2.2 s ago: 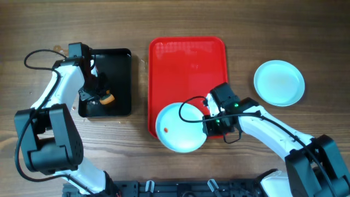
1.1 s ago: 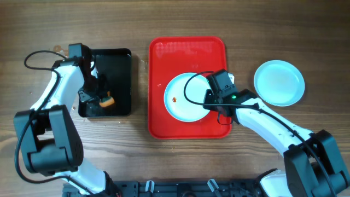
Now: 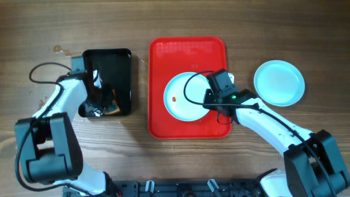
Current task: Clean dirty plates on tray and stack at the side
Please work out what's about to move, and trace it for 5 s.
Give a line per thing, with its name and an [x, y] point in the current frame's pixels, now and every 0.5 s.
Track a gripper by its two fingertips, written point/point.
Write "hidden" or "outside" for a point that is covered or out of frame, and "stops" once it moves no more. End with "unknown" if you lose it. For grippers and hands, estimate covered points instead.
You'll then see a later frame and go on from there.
light blue plate: [188, 96] [188, 96] [188, 96] [188, 96] [188, 96] [184, 96] [177, 94] [176, 94] [177, 94] [180, 93] [191, 90]
orange sponge: [111, 104] [111, 100] [111, 91] [112, 82] [178, 82] [184, 99] [176, 97] [173, 97] [168, 96] [163, 93] [162, 85]
robot's left gripper: [110, 102]/[111, 102] [104, 88]/[105, 88] [108, 99]/[108, 99] [110, 80]/[110, 80] [182, 86]/[182, 86] [182, 98]/[182, 98] [174, 96]/[174, 96] [175, 96]/[175, 96] [166, 97]/[167, 97] [156, 94]/[156, 94] [147, 84]/[147, 84]
robot's right gripper: [212, 99]/[212, 100] [212, 99]/[212, 99] [212, 99]/[212, 99] [212, 99]/[212, 99] [212, 100]/[212, 100] [212, 100]/[212, 100] [199, 93]/[206, 93] [201, 94]/[201, 94] [203, 95]/[203, 95] [204, 96]/[205, 96] [217, 95]/[218, 95]

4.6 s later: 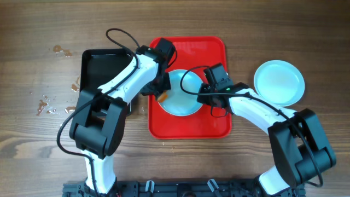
light blue plate: [180, 92] [193, 89] [193, 92] [192, 93] [191, 93] [189, 93] [185, 93] [185, 94] [196, 94] stops
orange sponge: [162, 92] [162, 83] [162, 83] [159, 87] [155, 91] [156, 91] [157, 94] [156, 95] [156, 94] [135, 90] [121, 93]
robot's left gripper: [156, 92]/[156, 92] [145, 81]/[145, 81] [147, 73]/[162, 72] [163, 84]/[163, 84] [126, 76]/[126, 76] [147, 80]/[158, 81] [162, 93]/[162, 93] [152, 87]/[164, 88] [157, 91]/[158, 91] [135, 85]/[135, 85] [109, 88]/[122, 87]
robot's right gripper: [206, 97]/[207, 97] [217, 95]/[218, 95] [215, 97]/[218, 97] [214, 97]/[217, 97] [213, 97]/[216, 97] [209, 97]/[216, 98] [208, 96]/[216, 97] [208, 96]/[215, 97] [218, 95]/[224, 96] [218, 95]/[224, 96] [209, 95]/[221, 95]

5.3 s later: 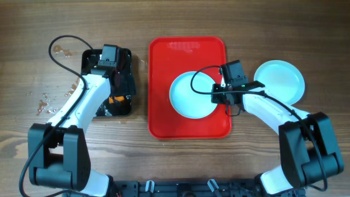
light blue plate: [194, 95] [199, 82] [206, 77] [208, 76] [211, 75] [212, 74] [213, 75] [211, 76] [202, 76] [207, 75] [211, 74]
robot's right gripper: [217, 95]/[218, 95] [225, 80]/[225, 80] [226, 75]/[226, 75] [226, 72]/[226, 72] [226, 71]/[227, 71] [226, 71]/[227, 71] [226, 71]/[226, 71] [226, 71]/[226, 71] [218, 71]/[218, 70] [216, 72]/[216, 72] [219, 71]/[220, 71]

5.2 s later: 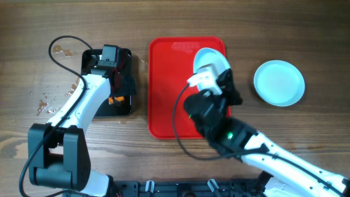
light blue plate: [213, 73] [248, 77] [277, 77] [279, 83] stops
robot's left gripper: [102, 92]/[129, 89] [102, 92]/[129, 89] [102, 92]/[129, 89] [102, 92]/[129, 89] [102, 92]/[129, 89] [102, 92]/[129, 89] [102, 92]/[129, 89] [102, 92]/[129, 89] [103, 92]/[129, 89] [97, 84]/[128, 80] [81, 105]/[110, 101]
robot's right gripper: [230, 70]/[230, 70] [271, 76]/[271, 76] [299, 92]/[302, 96] [275, 84]/[286, 92] [257, 96]/[272, 108] [251, 110]/[285, 99] [242, 107]/[272, 101] [243, 102]/[272, 98] stops

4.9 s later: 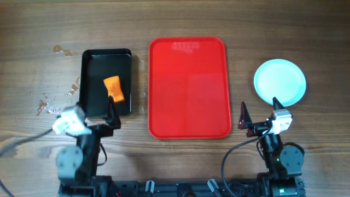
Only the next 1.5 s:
robot's left gripper: [81, 102]/[110, 97] [87, 103]/[114, 100] [90, 106]/[116, 102] [90, 106]/[116, 102]

